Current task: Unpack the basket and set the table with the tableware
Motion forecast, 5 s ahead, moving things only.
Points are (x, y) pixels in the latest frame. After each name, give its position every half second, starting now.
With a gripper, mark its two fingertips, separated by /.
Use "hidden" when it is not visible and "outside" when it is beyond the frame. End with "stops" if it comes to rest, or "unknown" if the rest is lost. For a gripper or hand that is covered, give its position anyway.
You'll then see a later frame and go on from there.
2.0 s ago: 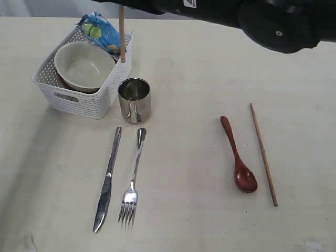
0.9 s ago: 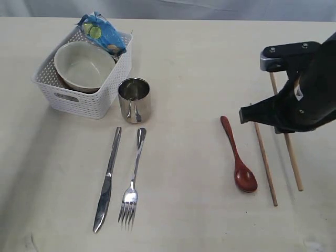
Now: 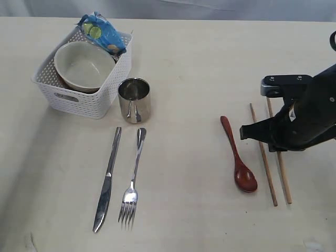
wooden chopstick: (279, 150) (272, 155) (266, 155) stops
blue chip bag: (102, 35) (102, 35) (102, 35) (102, 35) (103, 34) (103, 33) (104, 27) (116, 10) (176, 31) (183, 79) (186, 98)
robot's left gripper: outside outside outside outside (72, 5)/(99, 2) (85, 34)/(106, 30) (95, 31)/(96, 31) outside (185, 44)/(186, 44) (173, 86)/(187, 95) (160, 71)/(181, 86)
robot's right gripper: (272, 148)/(276, 147) (268, 150)/(283, 149) (262, 138)/(282, 137) (252, 52)/(273, 52) (251, 43)/(272, 42) (250, 41)/(270, 39) (250, 40)/(270, 39) (249, 41)/(270, 38) (251, 45)/(272, 42) stops

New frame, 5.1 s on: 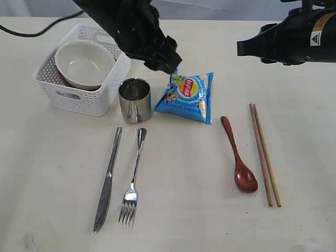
white bowl: (85, 65) (85, 65) (85, 65) (85, 65) (90, 67) (106, 78) (140, 103) (173, 128) (189, 167) (196, 173) (200, 167)
brown plate: (85, 71) (85, 71) (85, 71) (85, 71) (92, 69) stops
white plastic basket: (85, 70) (85, 70) (85, 70) (85, 70) (90, 71) (94, 71) stops
robot's left gripper: (153, 56)/(175, 72) (66, 46)/(95, 53) (52, 56)/(81, 61) (53, 63)/(82, 69) (68, 65)/(71, 66) (62, 43)/(64, 43) (65, 30)/(67, 30) (135, 103)/(137, 104) (163, 161)/(165, 161) (163, 158)/(172, 161) (144, 139)/(175, 150)
robot's right gripper: (251, 45)/(272, 42) (251, 45)/(272, 42) (251, 45)/(272, 42) (251, 45)/(272, 42) (251, 45)/(272, 42) (251, 45)/(272, 42) (253, 48)/(274, 44) (264, 59)/(285, 54) (288, 57)/(311, 53) stops

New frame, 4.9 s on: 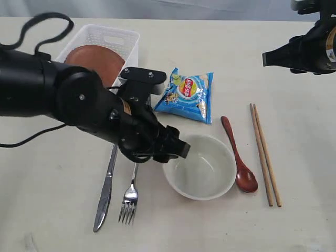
brown plate: (95, 69) (95, 69) (95, 69) (95, 69) (95, 70) (98, 68) (106, 61) (97, 50) (95, 26) (115, 27) (134, 27)
white plastic basket: (94, 71) (94, 71) (94, 71) (94, 71) (93, 70) (96, 69) (103, 68) stops
robot's left gripper: (149, 145)/(179, 155) (81, 62)/(115, 66) (67, 71)/(98, 66) (58, 75)/(90, 73) (61, 78)/(92, 76) (68, 73)/(90, 70) (78, 68)/(81, 67) (65, 40)/(68, 40) (64, 10)/(66, 10) (82, 11)/(85, 11) (98, 10)/(100, 10)
robot's right gripper: (288, 57)/(311, 53) (288, 57)/(311, 53) (283, 54)/(307, 51) (282, 54)/(305, 51) (281, 53)/(304, 50) (279, 52)/(302, 49) (279, 52)/(302, 49) (279, 52)/(302, 49) (250, 50)/(269, 46) (225, 36)/(236, 35) (196, 20)/(205, 26)

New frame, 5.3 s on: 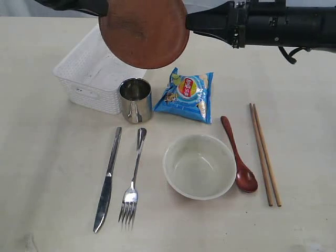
blue chip bag: (186, 98) (186, 98) (186, 98) (187, 96) (189, 94) (188, 95) (182, 97) (178, 98) stops
brown plate: (144, 27) (150, 27) (156, 27) (199, 51) (243, 74) (246, 75) (242, 76) (227, 84) (226, 88) (224, 90) (224, 90)
robot's left gripper: (106, 12)/(108, 11) (118, 12)/(120, 12) (117, 11)/(120, 11) (101, 8)/(138, 6) (100, 6)/(137, 5) (100, 6)/(137, 4) (100, 6)/(137, 4) (100, 6)/(137, 4) (100, 6)/(136, 5) (96, 7)/(132, 9) (90, 18)/(126, 24)
robot's right gripper: (184, 23)/(193, 27) (174, 25)/(182, 29) (174, 24)/(176, 27) (233, 33)/(236, 38) (256, 71)/(261, 75) (261, 73)/(266, 77) (249, 81)/(254, 85) (236, 82)/(246, 90) (239, 82)/(256, 92) (226, 57)/(242, 64) (161, 78)/(185, 69)

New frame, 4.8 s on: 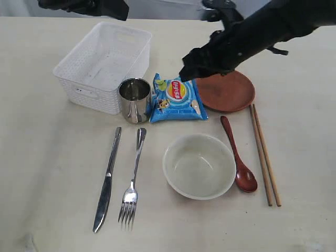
blue chip bag: (177, 98) (177, 98) (177, 98) (175, 100) (180, 95) (205, 75) (229, 55) (227, 68) (225, 82) (224, 86) (224, 87)
robot's left gripper: (92, 12)/(128, 17) (90, 18)/(126, 24) (90, 21)/(125, 27) (90, 21)/(125, 27) (89, 19)/(125, 26) stops
robot's right gripper: (180, 78)/(199, 74) (161, 80)/(186, 69) (163, 92)/(187, 83) (167, 96)/(182, 90) (173, 92)/(176, 91) (176, 74)/(177, 73) (228, 44)/(229, 44) (222, 69)/(226, 69) (224, 38)/(236, 38) (227, 83)/(227, 83) (227, 81)/(227, 81)

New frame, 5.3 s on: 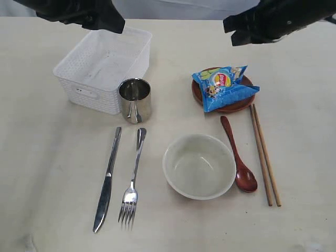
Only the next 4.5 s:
wooden chopstick: (266, 155) (266, 155) (266, 155) (266, 155) (266, 155) (266, 155) (267, 155) (270, 156) (271, 158) (216, 152)
robot's left gripper: (89, 21)/(124, 29) (89, 39)/(123, 48) (92, 37)/(125, 45) stops
robot's right gripper: (233, 43)/(233, 43) (288, 94)/(294, 94) (273, 142)/(295, 142) (259, 144)/(281, 143) (258, 147)/(279, 146) (262, 146)/(283, 145) (264, 151)/(285, 151) (268, 163)/(290, 162) (285, 157)/(289, 157) (217, 156)/(221, 157)

